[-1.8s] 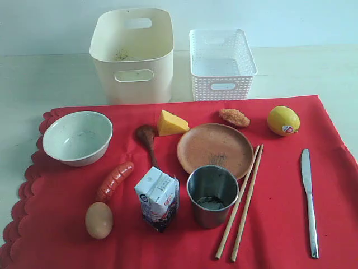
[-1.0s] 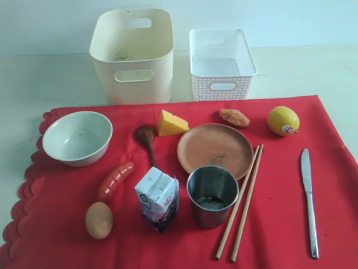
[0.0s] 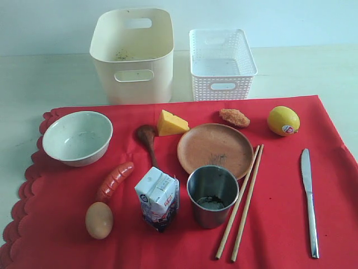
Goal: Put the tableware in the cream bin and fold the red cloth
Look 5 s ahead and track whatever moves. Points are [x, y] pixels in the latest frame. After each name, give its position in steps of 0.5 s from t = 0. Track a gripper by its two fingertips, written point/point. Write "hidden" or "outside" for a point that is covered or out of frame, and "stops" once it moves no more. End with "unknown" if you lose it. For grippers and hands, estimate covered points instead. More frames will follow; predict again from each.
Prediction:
robot's right gripper: outside outside outside outside outside outside outside [352, 49]/[352, 49] [329, 66]/[331, 66] [301, 87]/[325, 83] [279, 120]/[310, 112]

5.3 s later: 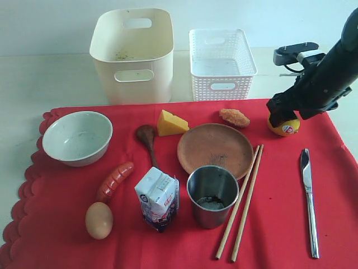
yellow lemon with sticker: [284, 121] [284, 121] [283, 120] [282, 106] [279, 76] [239, 48] [222, 52] [221, 68] [221, 71] [221, 79] [223, 80]
robot's right gripper: [272, 123]/[301, 116] [267, 133]/[294, 127] [266, 126]/[290, 120] [264, 119]/[288, 114] [259, 83]/[284, 80] [220, 35]/[243, 30] [207, 58]/[227, 49] [207, 76]/[227, 67] [208, 77]/[228, 69] [211, 65]/[236, 54] [218, 61]/[245, 53]

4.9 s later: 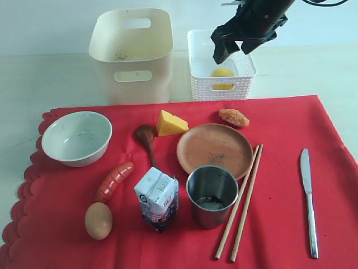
fried chicken nugget: [234, 118] [234, 118] [234, 118] [234, 118] [234, 118] [234, 118] [234, 118] [233, 118] [233, 115] [239, 61] [237, 25]
robot's right gripper: [216, 60]/[242, 51] [223, 62]/[251, 56] [221, 79]/[249, 75] [222, 90]/[250, 85] [222, 89]/[249, 83] [219, 107]/[245, 101] [219, 116]/[242, 111] [221, 123]/[241, 119] [223, 121]/[240, 118] [228, 73]/[248, 69] [224, 19]/[245, 16]

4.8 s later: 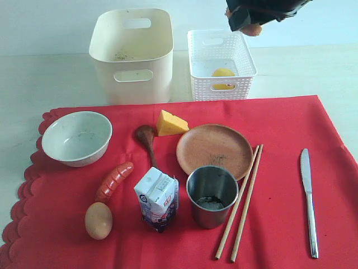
fried chicken nugget: [244, 22] [227, 30] [216, 46] [215, 62] [207, 66] [201, 67] [200, 67] hidden hidden hidden hidden
robot's right gripper: [230, 28]/[251, 24] [214, 25]/[234, 21] [205, 49]/[222, 46] [204, 67]/[220, 64] [201, 68]/[224, 63] [201, 55]/[225, 50] [205, 48]/[230, 45] [171, 56]/[192, 48] [163, 102]/[163, 80] [166, 125]/[164, 103] [166, 129]/[165, 108]

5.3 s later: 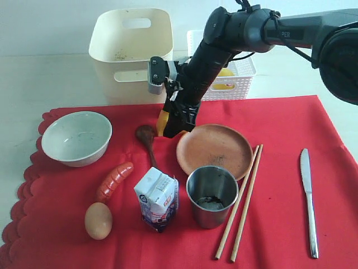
yellow cheese wedge: [171, 124] [170, 109] [169, 88] [190, 64] [212, 40] [238, 26] [221, 45] [219, 54] [217, 64] [216, 66] [214, 65]
robot's right gripper: [167, 136]/[166, 116] [167, 131]/[167, 118] [163, 95]/[164, 81] [168, 57]/[172, 41] [197, 42]/[210, 29] [225, 25]/[243, 20] [210, 41]/[226, 38] [208, 48]/[223, 45] [208, 57]/[222, 53] [206, 34]/[232, 25] [214, 21]/[243, 12]

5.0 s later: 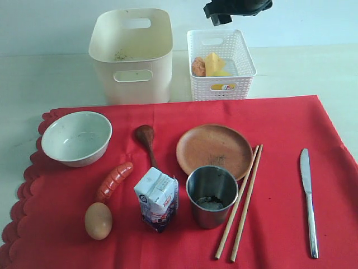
robot's right gripper: [214, 22]/[242, 12] [215, 15]/[245, 7] [198, 17]/[227, 9] [164, 38]/[192, 26] [121, 73]/[153, 59] [77, 134]/[114, 108] [83, 184]/[117, 155] [65, 241]/[100, 205] [81, 233]/[114, 204] [86, 232]/[111, 209] [84, 228]/[110, 204]

